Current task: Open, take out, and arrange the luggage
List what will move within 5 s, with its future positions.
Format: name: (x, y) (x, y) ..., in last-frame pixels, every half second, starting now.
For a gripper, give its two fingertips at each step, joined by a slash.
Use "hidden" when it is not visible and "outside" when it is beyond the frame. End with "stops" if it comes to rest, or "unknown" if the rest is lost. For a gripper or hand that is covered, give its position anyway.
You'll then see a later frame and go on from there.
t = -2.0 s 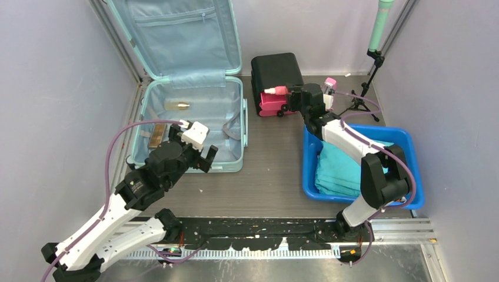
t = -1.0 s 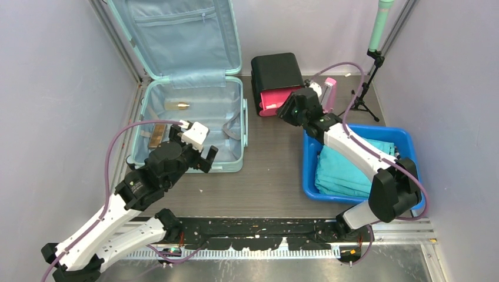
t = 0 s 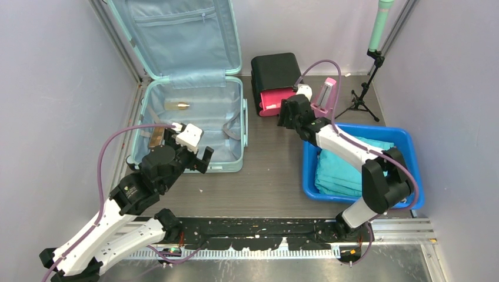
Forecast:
small pink bottle with white cap: (274, 105) (274, 101) (274, 94) hidden hidden hidden hidden hidden hidden hidden hidden
robot's right gripper: (280, 119)/(294, 120) (278, 107)/(289, 107) (276, 99)/(287, 99) (274, 94)/(286, 94) (275, 95)/(288, 95) (280, 106)/(292, 106) (276, 107)/(290, 106) (277, 107)/(285, 107) (281, 114)/(286, 113) (279, 118)/(286, 117) (277, 102)/(278, 102)

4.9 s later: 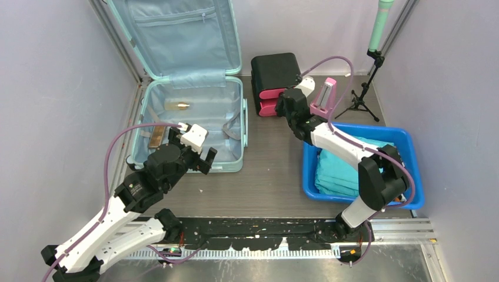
robot's left gripper: (190, 137)/(214, 151) (189, 136)/(213, 151) (188, 136)/(212, 151) (188, 137)/(212, 151) (188, 137)/(212, 151) (189, 137)/(213, 151) (184, 136)/(209, 148) (176, 126)/(200, 122) (174, 113)/(182, 100) (178, 108)/(180, 99) (175, 109)/(177, 102)
robot's right gripper: (278, 101)/(280, 102) (268, 102)/(268, 102) (270, 100)/(270, 100) (272, 102)/(272, 102) (272, 107)/(272, 107) (273, 108)/(273, 108) (273, 101)/(286, 106) (290, 113)/(313, 117) (289, 127)/(310, 131) (284, 129)/(304, 133) (282, 131)/(302, 136)

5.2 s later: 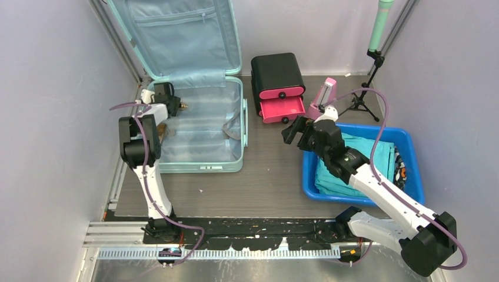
frosted bottle with gold cap: (176, 105) (190, 109) (196, 111) (196, 111) (196, 111) (197, 111) (198, 109) (200, 106) (206, 104) (225, 120) (234, 135)
robot's left gripper: (175, 108)/(177, 102) (169, 87)/(171, 85) (187, 108)/(188, 106) (179, 115)/(182, 108) (188, 108)/(190, 100) (189, 112)/(190, 104) (191, 111)/(192, 103) (192, 109)/(193, 102) (194, 103)/(196, 96) (211, 108)/(215, 104) (229, 134)/(232, 130)
robot's right gripper: (283, 132)/(303, 137) (288, 132)/(309, 139) (282, 132)/(300, 138) (274, 135)/(290, 141) (272, 136)/(288, 141) (270, 137)/(286, 142) (269, 138)/(285, 143) (268, 136)/(284, 141) (265, 127)/(281, 131) (258, 125)/(274, 129) (242, 134)/(253, 131)

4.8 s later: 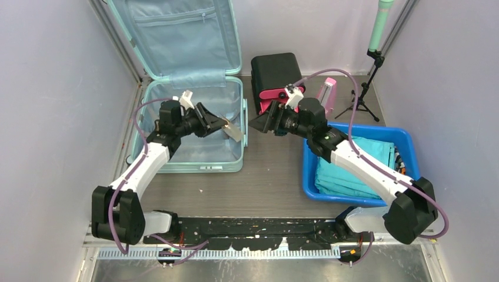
frosted bottle with gold cap: (232, 131) (236, 139) (241, 147) (249, 147) (265, 133) (273, 122) (276, 115) (278, 111) (277, 111) hidden hidden
robot's left gripper: (222, 126)/(226, 122) (234, 139)/(237, 136) (235, 143)/(238, 140) (232, 143)/(241, 136) (213, 143)/(230, 141) (204, 150)/(223, 149) (202, 148)/(222, 148) (202, 148)/(221, 149) (199, 147)/(219, 149) (186, 144)/(208, 144) (186, 144)/(208, 144)
robot's right gripper: (249, 124)/(261, 126) (238, 140)/(248, 136) (238, 147)/(243, 144) (240, 150)/(245, 148) (262, 128)/(268, 132) (279, 108)/(282, 115) (283, 106)/(284, 114) (285, 104)/(286, 112) (285, 100)/(286, 111) (270, 110)/(277, 114) (276, 126)/(282, 127)

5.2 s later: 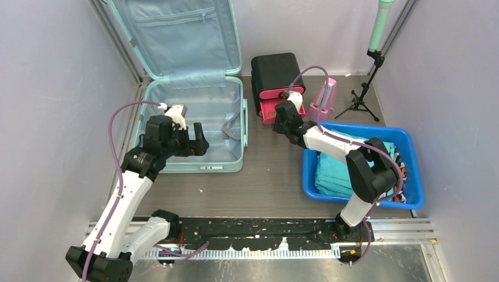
robot's right gripper: (276, 124)/(282, 125) (273, 120)/(280, 121) (271, 115)/(279, 115) (268, 110)/(277, 108) (267, 106)/(275, 102) (268, 114)/(278, 107) (277, 116)/(287, 110) (278, 118)/(286, 111) (277, 122)/(283, 115) (276, 118)/(282, 111) (278, 117)/(282, 112)

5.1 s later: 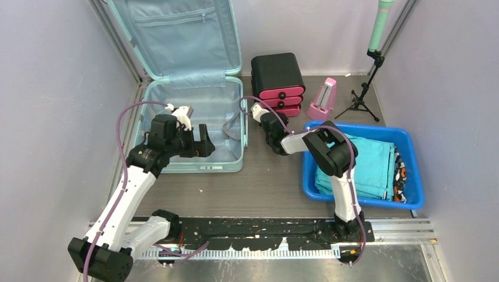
brown rectangular makeup palette: hidden hidden hidden hidden (157, 136) (157, 136) (157, 136) (161, 136) (167, 137) (173, 134) (181, 123)
robot's left gripper: (193, 147)/(214, 147) (189, 146)/(211, 146) (173, 145)/(197, 142) (159, 147)/(183, 140) (157, 128)/(180, 130) (156, 133)/(176, 137) (150, 132)/(170, 135) (159, 133)/(176, 135) (169, 133)/(183, 135) (170, 127)/(182, 128) (174, 114)/(186, 113)
robot's right gripper: (278, 118)/(282, 114) (277, 132)/(281, 128) (273, 136)/(282, 129) (270, 129)/(287, 122) (276, 129)/(294, 123) (278, 129)/(296, 124) (279, 130)/(297, 125) (279, 130)/(297, 125) (279, 130)/(297, 124) (275, 130)/(293, 125) (263, 133)/(279, 129)

